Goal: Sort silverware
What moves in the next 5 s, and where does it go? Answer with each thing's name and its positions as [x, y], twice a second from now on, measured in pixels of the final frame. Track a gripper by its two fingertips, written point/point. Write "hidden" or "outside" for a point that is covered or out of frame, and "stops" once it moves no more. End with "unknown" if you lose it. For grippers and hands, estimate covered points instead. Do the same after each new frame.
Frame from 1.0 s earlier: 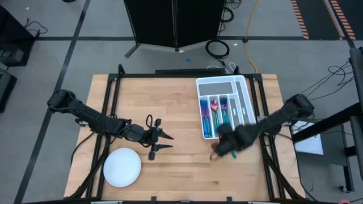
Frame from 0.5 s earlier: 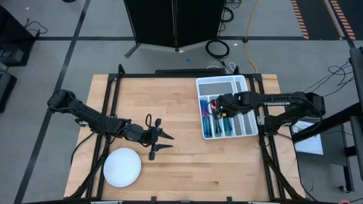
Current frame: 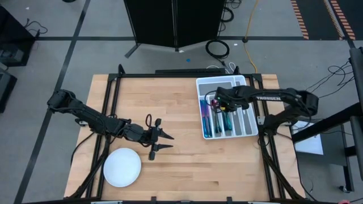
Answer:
robot's left gripper: [175, 139]/[173, 146] [174, 140]/[173, 147] [175, 140]/[173, 147] [177, 140]/[176, 147] [168, 131]/[167, 139] [149, 119]/[148, 125] [147, 115]/[147, 121] [148, 111]/[149, 116] stops
robot's right gripper: [226, 110]/[226, 110] [225, 111]/[227, 111] [225, 106]/[228, 104] [218, 106]/[220, 102] [223, 123]/[224, 119] [236, 121]/[235, 116] [231, 126]/[231, 122] [229, 124]/[229, 120] [229, 135]/[228, 131] stops

